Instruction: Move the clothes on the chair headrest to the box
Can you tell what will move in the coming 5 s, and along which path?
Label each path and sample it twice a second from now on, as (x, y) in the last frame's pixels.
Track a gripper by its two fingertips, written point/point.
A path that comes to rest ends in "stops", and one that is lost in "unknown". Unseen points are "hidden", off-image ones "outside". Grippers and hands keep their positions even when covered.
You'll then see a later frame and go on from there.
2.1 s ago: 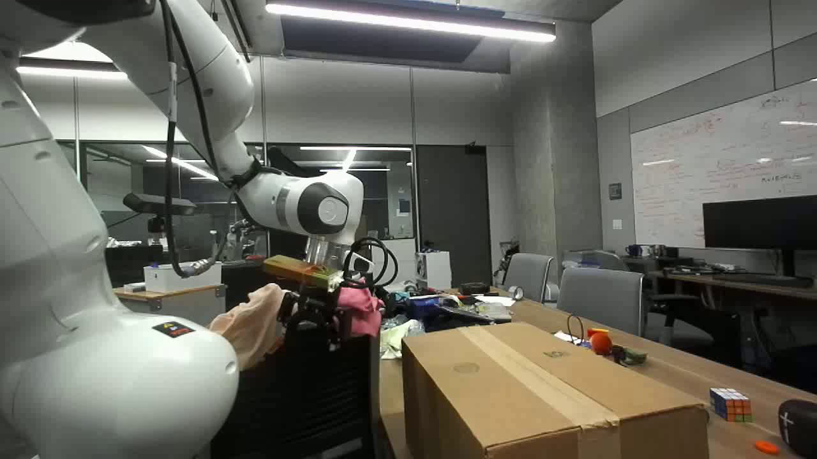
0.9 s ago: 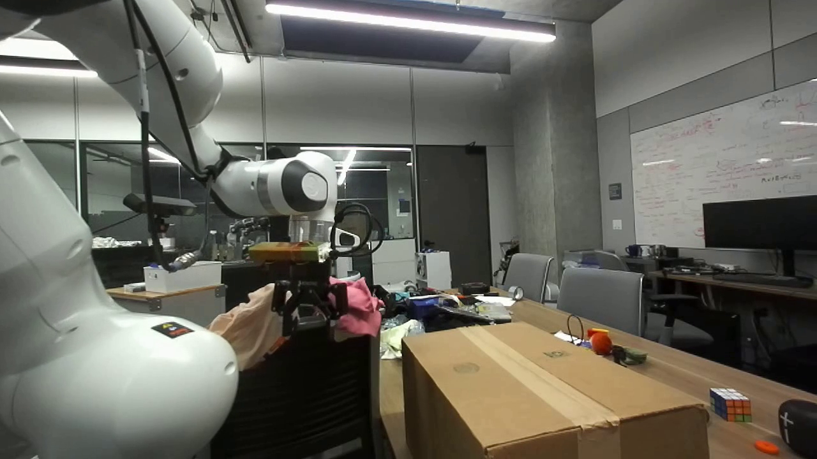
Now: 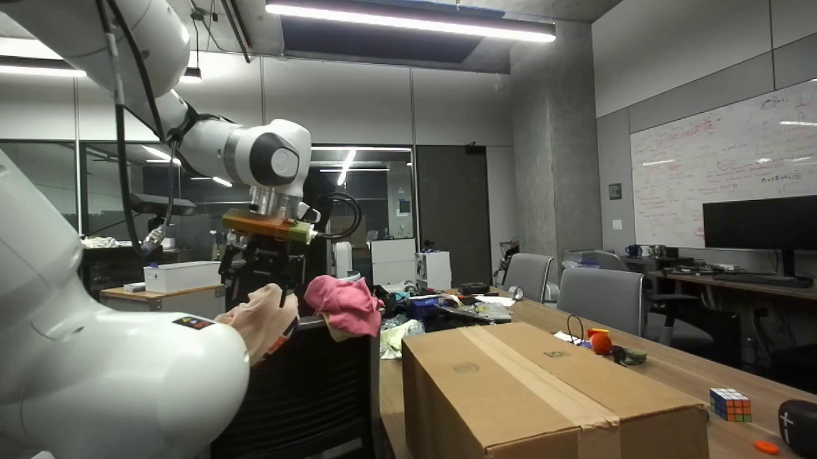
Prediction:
peach shirt: (251, 326) (251, 326) (251, 326) (253, 327) (255, 328) (260, 308) (266, 286) (281, 265) (335, 254) (383, 262) (421, 308)
gripper: (283, 306)/(237, 300) (266, 305)/(221, 298) (257, 314)/(214, 311) (271, 319)/(229, 323) (272, 322)/(246, 327) (266, 316)/(259, 317) (275, 284)/(268, 286) (282, 259)/(276, 261) (333, 243)/(327, 244) (392, 245)/(387, 247) (428, 255)/(424, 256)

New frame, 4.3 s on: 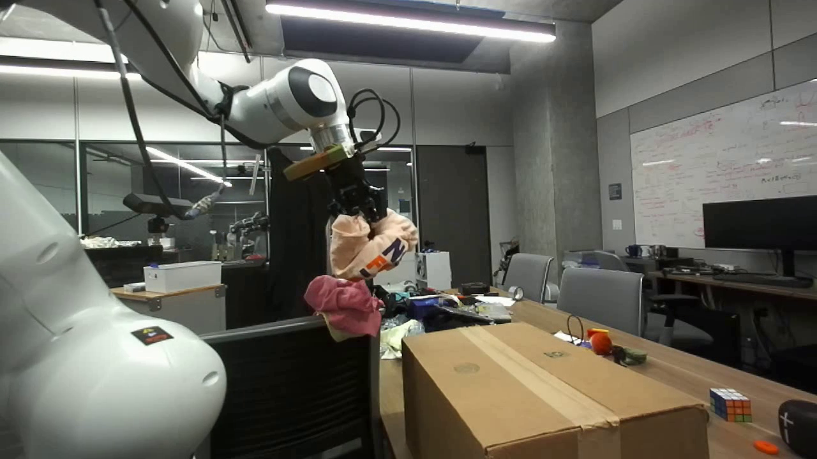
peach shirt: (370, 246) (408, 293) (447, 340) (462, 385) stops
gripper: (374, 240)/(369, 242) (420, 253)/(415, 255) (438, 253)/(433, 255) (430, 251)/(424, 260) (389, 261)/(377, 276) (368, 256)/(345, 267) (345, 261)/(315, 267) (325, 279)/(289, 281) (335, 286)/(298, 291) (339, 287)/(303, 296) (334, 296)/(311, 303)

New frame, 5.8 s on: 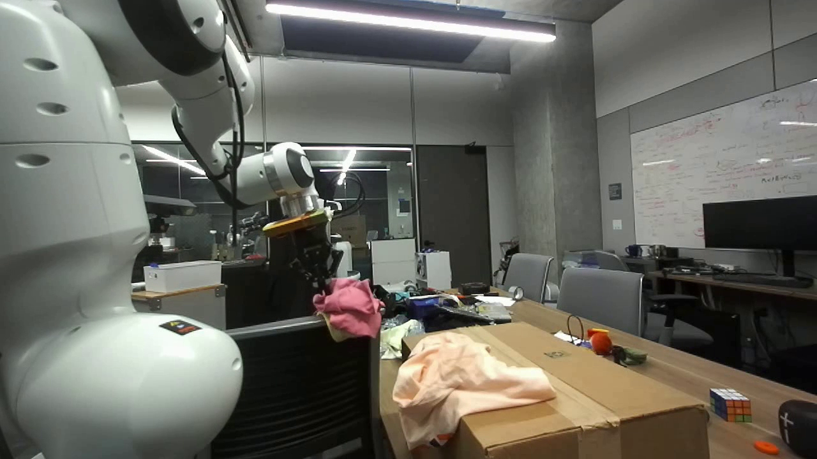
pink shirt with orange print: (350, 306) (348, 287) (340, 274) (332, 244) (359, 240) (412, 247) (453, 248) (485, 309) (505, 366) stops
gripper: (328, 294)/(326, 294) (329, 247)/(327, 248) (327, 220)/(325, 221) (332, 179)/(330, 180) (356, 171)/(354, 172) (409, 173)/(407, 174) (439, 170)/(438, 171) (457, 168)/(456, 169) (456, 188)/(454, 200) (395, 209)/(383, 226) (335, 236)/(314, 250)

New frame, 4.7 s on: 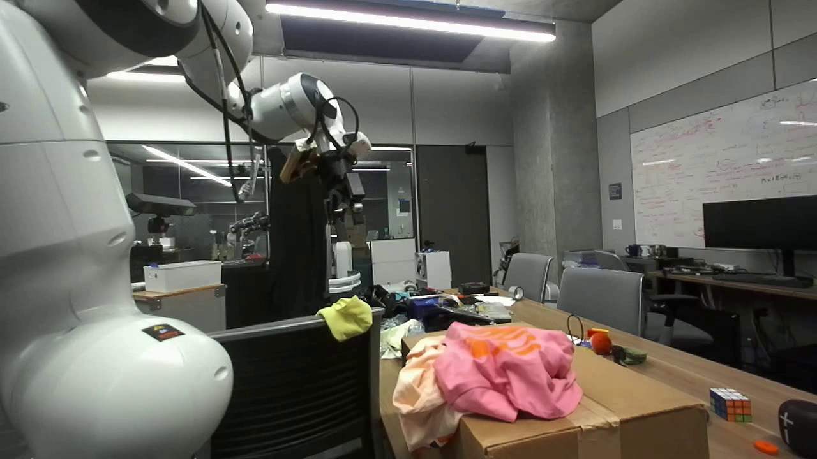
yellow cloth: (346, 319) (346, 319) (346, 319) (346, 319) (346, 319) (347, 318) (350, 315) (363, 293) (376, 270) (394, 251) (428, 247)
gripper: (362, 223)/(346, 238) (324, 247)/(299, 259) (329, 273)/(298, 282) (341, 284)/(308, 293) (352, 298)/(319, 307) (364, 304)/(332, 314) (362, 305)/(343, 311) (364, 296)/(357, 300) (368, 253)/(363, 257) (403, 243)/(397, 247) (440, 236)/(435, 241)

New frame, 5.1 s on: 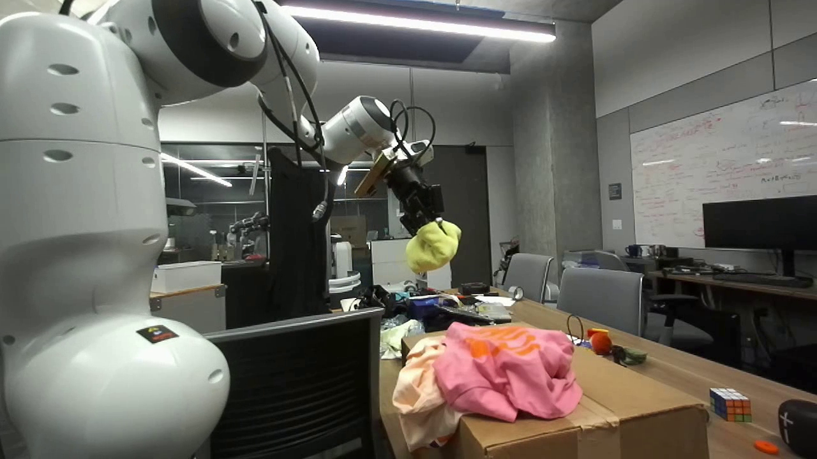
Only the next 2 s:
yellow cloth: (433, 246) (464, 328) (472, 338) stops
gripper: (443, 236)/(437, 241) (452, 228)/(437, 242) (416, 251)/(392, 265) (364, 273)/(331, 279) (340, 268)/(306, 270)

